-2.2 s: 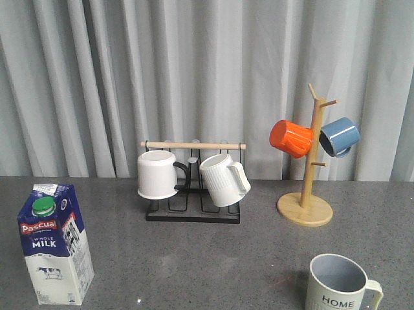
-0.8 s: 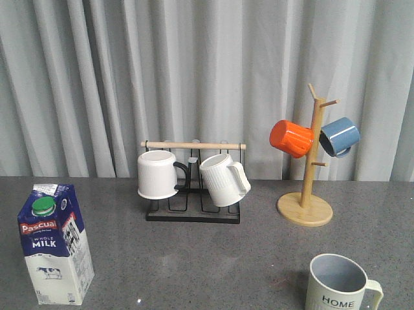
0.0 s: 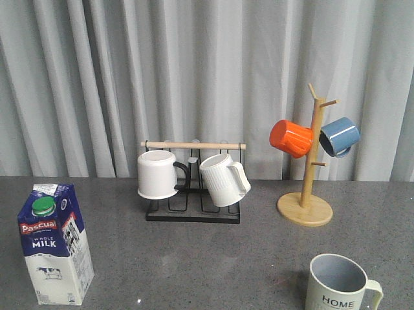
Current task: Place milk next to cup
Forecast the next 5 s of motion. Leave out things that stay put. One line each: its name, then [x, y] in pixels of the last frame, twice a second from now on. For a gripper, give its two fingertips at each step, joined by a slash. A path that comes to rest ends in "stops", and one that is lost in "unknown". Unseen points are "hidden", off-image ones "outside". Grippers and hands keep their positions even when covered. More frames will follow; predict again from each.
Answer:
white HOME mug: [339, 289] [339, 289] [339, 289] [339, 289] [342, 285] [332, 276] [261, 251] [238, 277] [236, 280] stops
robot's right gripper: outside outside outside outside outside/[390, 309] [364, 295]/[365, 295] [280, 263]/[280, 263] [264, 288]/[267, 286] [264, 294]/[282, 286] [317, 299]/[328, 292] outside

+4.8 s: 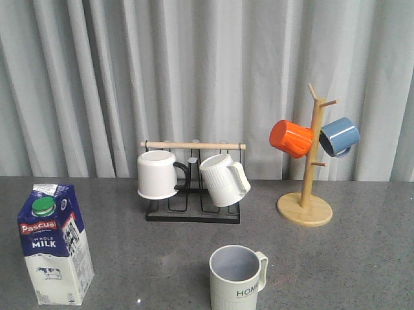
blue and white milk carton: [56, 245] [56, 245] [56, 245] [56, 246] [56, 247] [56, 247] [104, 204] [144, 200] [160, 232] [166, 245] [166, 246]
robot's left gripper: outside outside outside [15, 181]/[51, 179] [34, 209]/[67, 207] [44, 223]/[67, 221] [95, 168]/[112, 163] [131, 171]/[150, 174] [164, 215]/[182, 220] [162, 219]/[180, 225] [162, 219]/[180, 225]

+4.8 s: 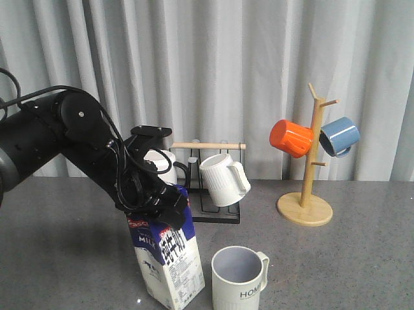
blue and white milk carton: [166, 245] [167, 247] [172, 249] [175, 249] stops
robot's left gripper: [162, 219]/[180, 225] [160, 218]/[182, 226] [159, 216]/[182, 222] [145, 176]/[169, 182] [102, 165]/[102, 165] outside outside outside outside stops

